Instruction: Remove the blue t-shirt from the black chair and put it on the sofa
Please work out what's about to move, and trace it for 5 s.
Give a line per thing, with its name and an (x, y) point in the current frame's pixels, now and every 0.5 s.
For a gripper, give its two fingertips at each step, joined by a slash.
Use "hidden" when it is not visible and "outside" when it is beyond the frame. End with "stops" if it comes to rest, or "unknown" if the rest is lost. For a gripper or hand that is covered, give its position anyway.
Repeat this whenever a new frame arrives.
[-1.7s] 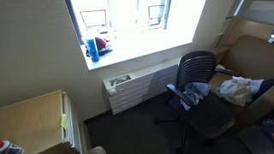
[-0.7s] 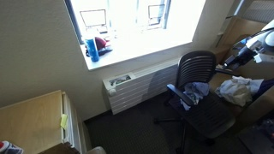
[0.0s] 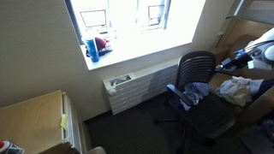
gripper: (230, 70)/(220, 69) (213, 79)/(204, 77) (212, 74)/(203, 71) (211, 84)/(201, 80) (209, 88)/(200, 84) (208, 95)/(198, 91) (211, 101)/(201, 97) (210, 101)/(201, 97) (209, 102)/(200, 96) (199, 100)/(191, 94) (201, 102)/(192, 96)

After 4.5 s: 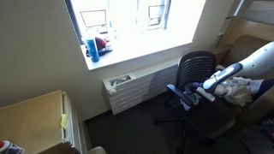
blue shirt: (195, 95) (195, 95) (195, 95) (195, 95) (194, 94) (191, 93) (191, 84) (198, 61) (209, 37) (230, 36) (250, 35)
gripper: (199, 100)/(191, 94) (201, 102)/(192, 96) (202, 101)/(194, 96) (200, 100)/(194, 96) (197, 96)/(195, 95) (191, 90)/(191, 90) (190, 69)/(190, 69) (196, 37)/(196, 37) outside outside outside

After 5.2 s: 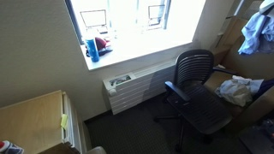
blue shirt: (259, 35) (245, 38) (268, 50) (254, 46) hidden hidden hidden hidden (268, 77) stops

